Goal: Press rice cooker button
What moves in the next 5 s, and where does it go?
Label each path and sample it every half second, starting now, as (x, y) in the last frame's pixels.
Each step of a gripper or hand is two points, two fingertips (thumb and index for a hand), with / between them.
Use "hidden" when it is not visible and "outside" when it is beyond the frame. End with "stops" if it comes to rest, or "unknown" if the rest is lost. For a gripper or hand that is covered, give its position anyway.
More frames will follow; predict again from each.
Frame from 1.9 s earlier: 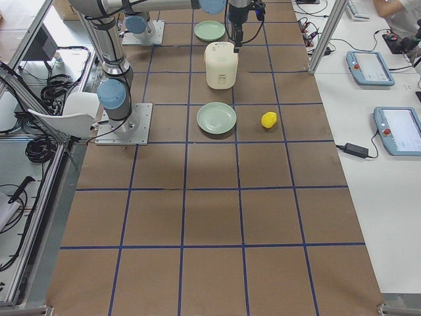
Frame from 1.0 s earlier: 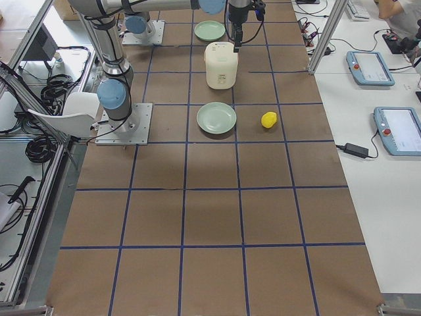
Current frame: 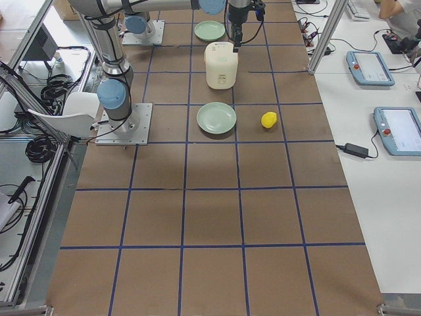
robot's right gripper: (234, 40)/(236, 52) (229, 42)/(230, 43) (225, 51)/(225, 51) (222, 58)/(222, 59) (223, 58)/(223, 58) (224, 60)/(224, 60) (224, 60)/(224, 60) (223, 60)/(223, 60) (224, 60)/(224, 60) (227, 50)/(227, 52) (236, 39)/(235, 49)

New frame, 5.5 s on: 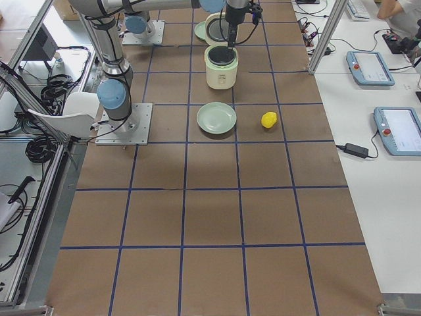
human hand: outside outside outside outside outside outside outside outside (379, 3)/(376, 6) (370, 7)/(364, 11) (361, 8)/(354, 13)

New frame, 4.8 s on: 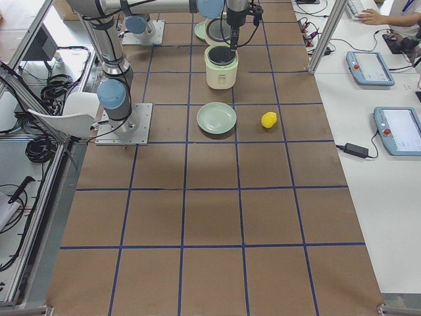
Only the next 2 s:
human hand: (362, 11)/(355, 16) (358, 5)/(353, 9) (355, 1)/(351, 5) stops

